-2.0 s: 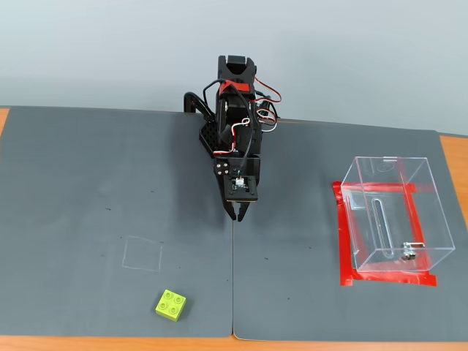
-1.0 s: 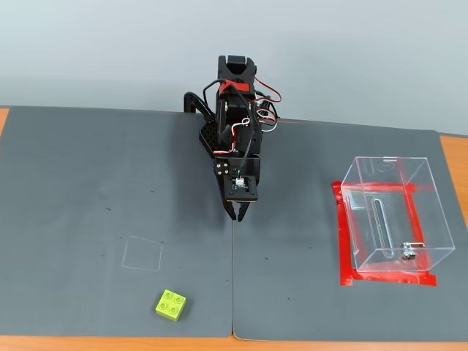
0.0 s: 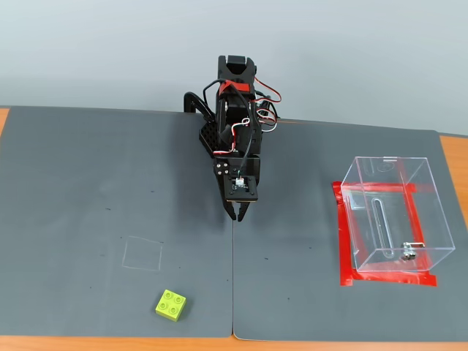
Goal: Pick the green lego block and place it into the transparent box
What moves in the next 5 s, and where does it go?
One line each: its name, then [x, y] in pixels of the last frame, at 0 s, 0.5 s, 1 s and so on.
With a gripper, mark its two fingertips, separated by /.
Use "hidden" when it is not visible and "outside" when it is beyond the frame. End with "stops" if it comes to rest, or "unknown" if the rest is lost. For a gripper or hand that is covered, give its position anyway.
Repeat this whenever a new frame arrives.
gripper: [235, 221]/[235, 221] [235, 221]/[235, 221] [233, 221]/[233, 221] [235, 218]/[234, 218] [232, 219]/[232, 219] [227, 231]/[227, 231] [205, 257]/[185, 252] [194, 276]/[169, 269] [185, 298]/[159, 290] [183, 308]/[157, 301] [179, 312]/[153, 303]

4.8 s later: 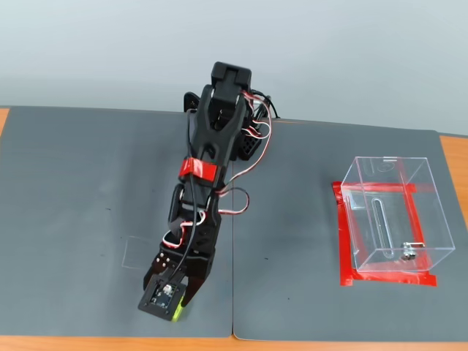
green lego block: [171, 305] [171, 305] [171, 305] [171, 305] [174, 302] [203, 295] [278, 272] [362, 232] [405, 193] [414, 185] [413, 205]
gripper: [180, 308]/[155, 300] [180, 314]/[152, 305] [180, 318]/[152, 309] [180, 319]/[153, 310] [182, 314]/[167, 310] [203, 311]/[187, 309] [276, 286]/[259, 289] [370, 242]/[358, 250] [417, 189]/[411, 200] [424, 173]/[420, 184] [424, 173]/[419, 190]

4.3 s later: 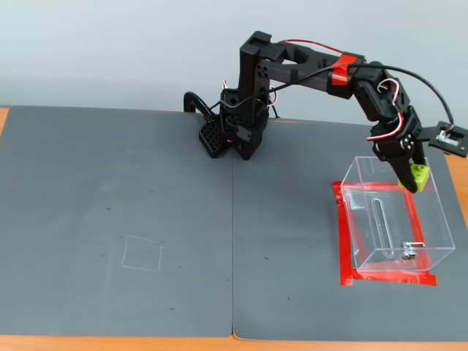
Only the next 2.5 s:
green lego block: [415, 178] [414, 197] [413, 217] [412, 236] stops
gripper: [423, 178]/[418, 189] [424, 174]/[420, 186] [422, 175]/[416, 192] [386, 203]/[385, 204] [299, 224]/[299, 224] [251, 220]/[251, 220]

